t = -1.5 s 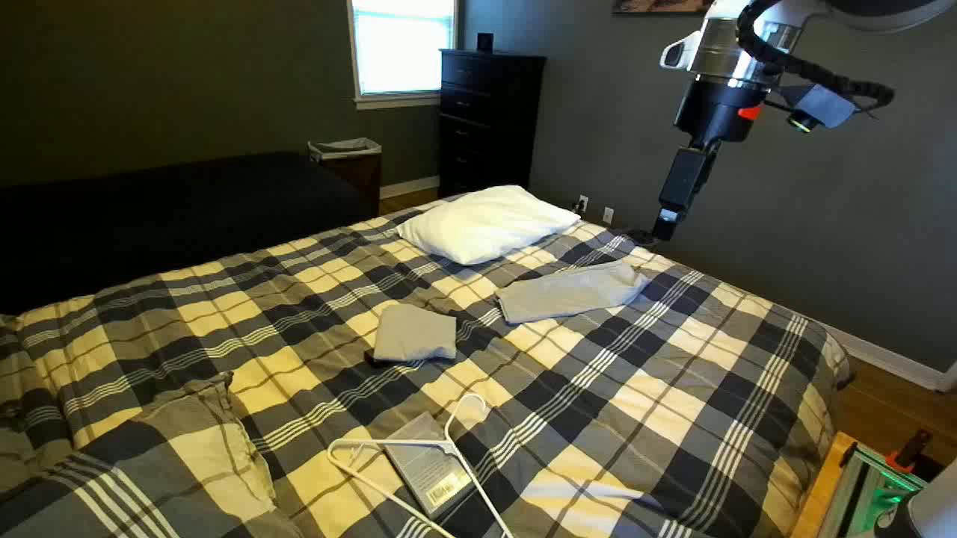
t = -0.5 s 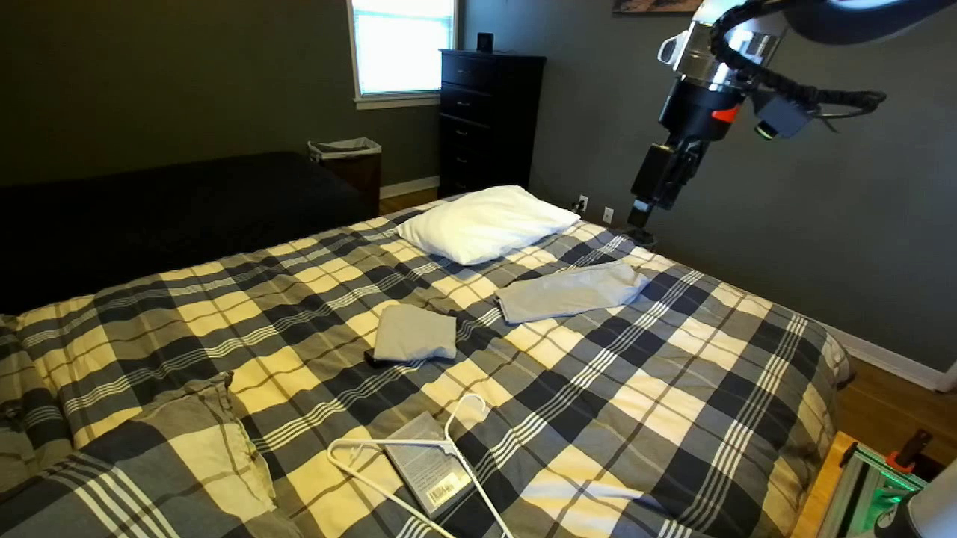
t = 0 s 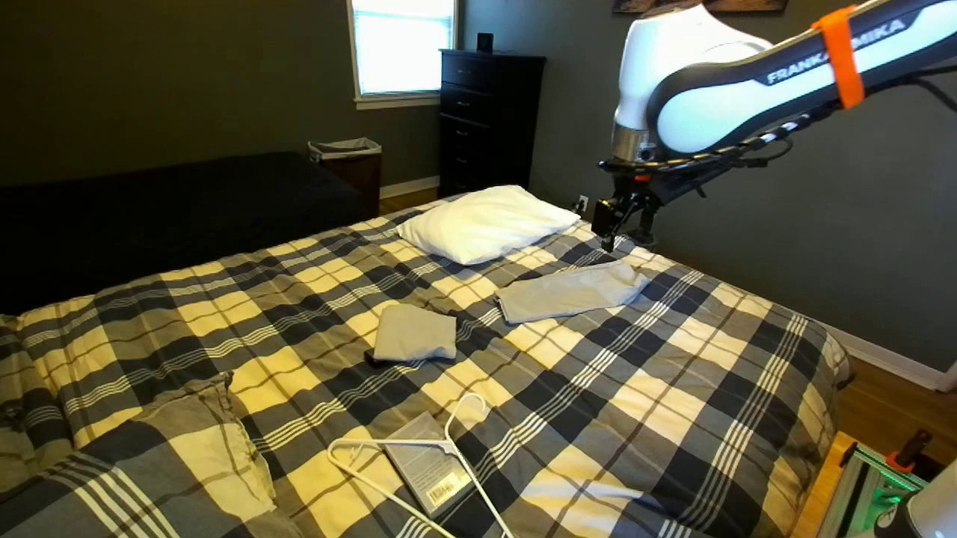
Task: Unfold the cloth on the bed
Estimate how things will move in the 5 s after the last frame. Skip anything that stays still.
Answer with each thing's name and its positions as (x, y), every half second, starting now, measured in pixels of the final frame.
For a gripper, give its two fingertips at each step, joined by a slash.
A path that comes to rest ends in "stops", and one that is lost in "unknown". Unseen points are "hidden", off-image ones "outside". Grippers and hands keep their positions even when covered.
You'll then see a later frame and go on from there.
gripper: (644, 229)/(610, 249) (632, 237)/(598, 257) (593, 224)/(557, 235) (563, 240)/(530, 253) (553, 260)/(522, 274) (550, 256)/(519, 270) (529, 258)/(500, 270) (520, 275)/(493, 289) (520, 275)/(493, 289) (520, 293)/(493, 306) (526, 302)/(499, 313)

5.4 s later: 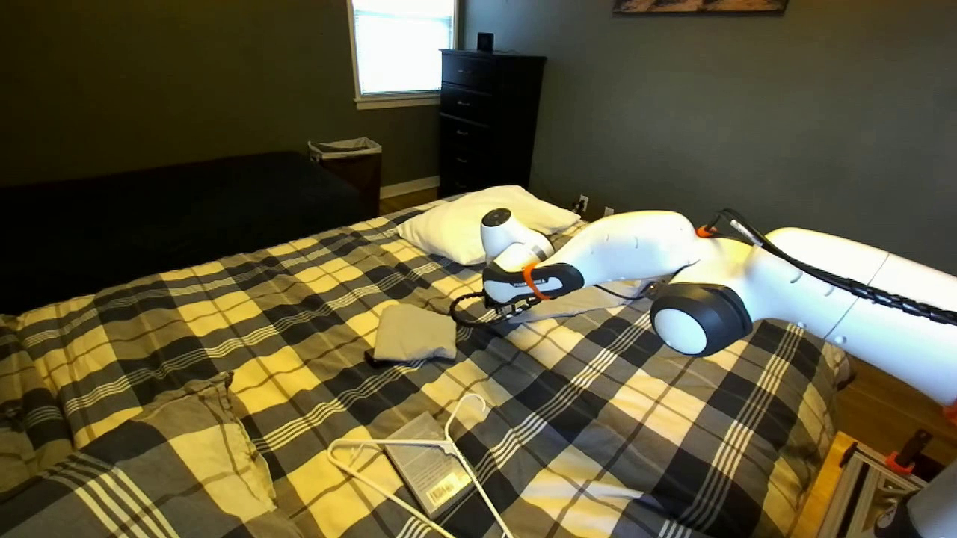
long grey cloth: (573, 291) (573, 291) (573, 291) (573, 291) (573, 291) (572, 291) (570, 291) (557, 296) (531, 303) (525, 307) (499, 321)
gripper: (527, 300)/(499, 311) (514, 292)/(486, 300) (515, 297)/(487, 305) (521, 300)/(494, 309) (526, 305)/(503, 313) (518, 309)/(511, 311) (508, 314)/(507, 314) (482, 325)/(481, 326) (461, 325)/(460, 326) (455, 326)/(455, 327) (427, 336)/(427, 337)

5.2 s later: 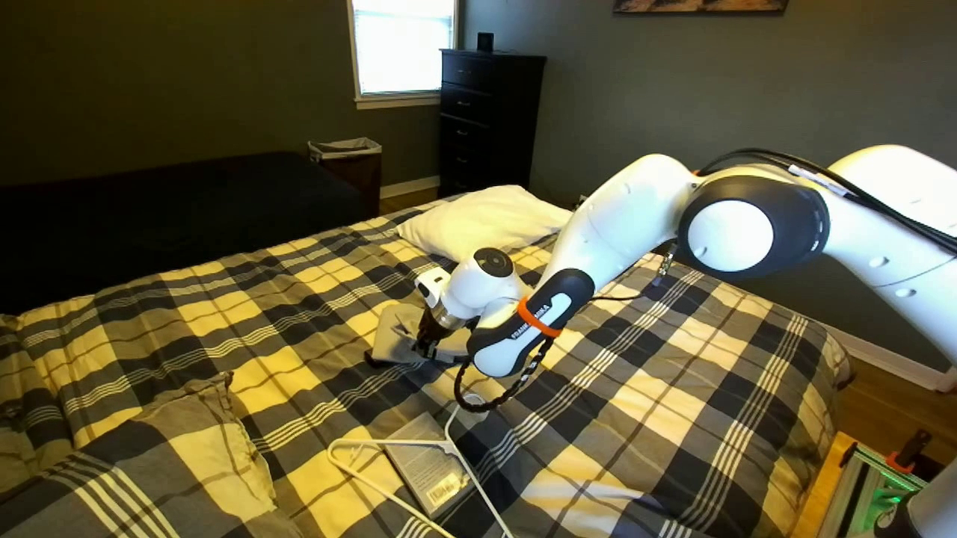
long grey cloth: (487, 327) (469, 337) (460, 340) stops
gripper: (415, 348)/(415, 350) (412, 346)/(412, 363) (466, 282)/(459, 313) (500, 239)/(481, 262) (484, 263)/(468, 287) (475, 300)/(462, 320) (484, 288)/(472, 310) (487, 268)/(484, 295) (479, 266)/(480, 294) (472, 289)/(479, 316) (480, 294)/(489, 320)

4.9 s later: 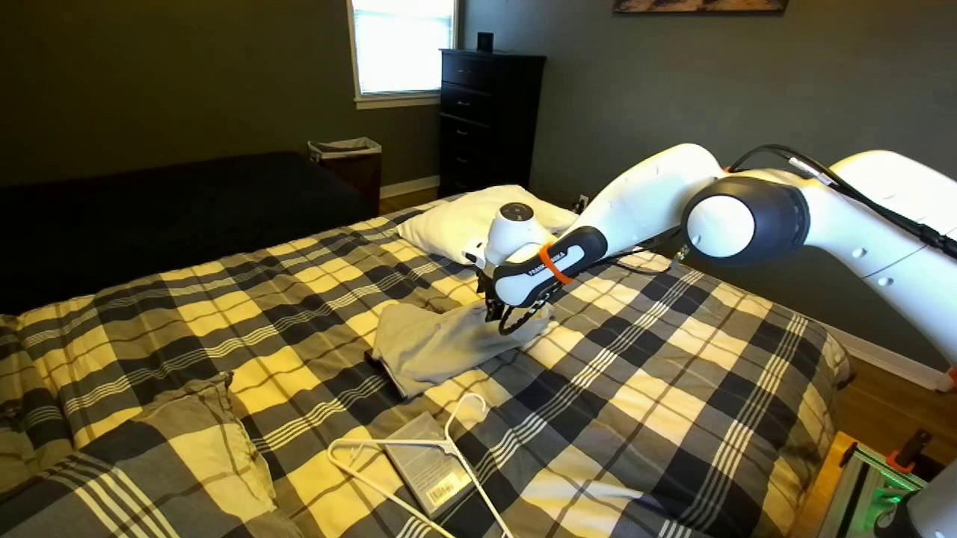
gripper: (480, 294)/(489, 320) (480, 297)/(489, 323) (476, 299)/(483, 320) (475, 306)/(478, 319) (475, 307)/(478, 321) (475, 315)/(475, 316) (473, 310)/(474, 319) (469, 304)/(472, 328) (470, 309)/(471, 324) (470, 310)/(470, 310) (464, 295)/(464, 296)

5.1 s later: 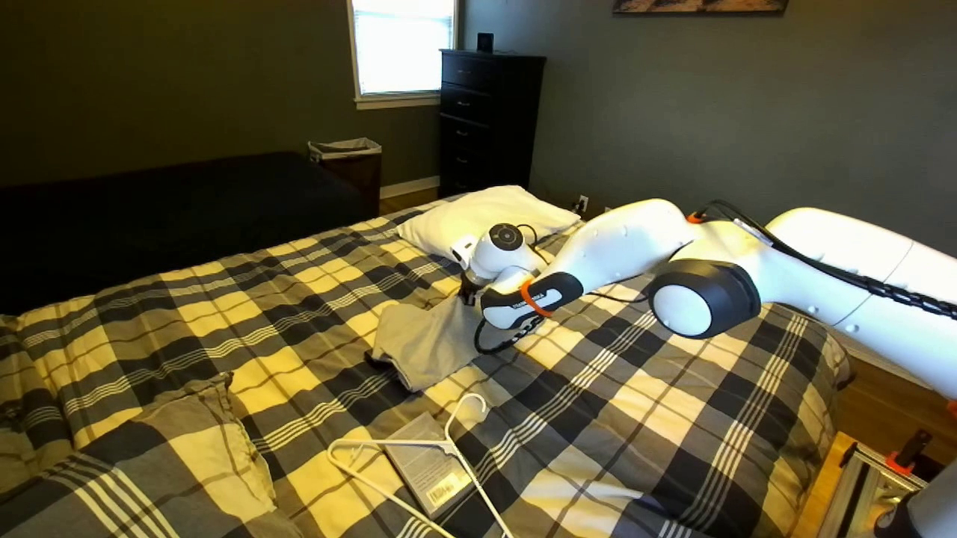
long grey cloth: (456, 336) (457, 342) (460, 342) (463, 338) (468, 338) (473, 342) (478, 347) stops
gripper: (462, 294)/(462, 294) (458, 313)/(458, 313) (485, 310)/(485, 310) (503, 288)/(503, 289) (518, 292)/(518, 293) (516, 314)/(516, 314) (539, 361)/(540, 362) (563, 337)/(569, 358) (596, 283)/(593, 319) (568, 250)/(564, 284) (536, 274)/(531, 305)

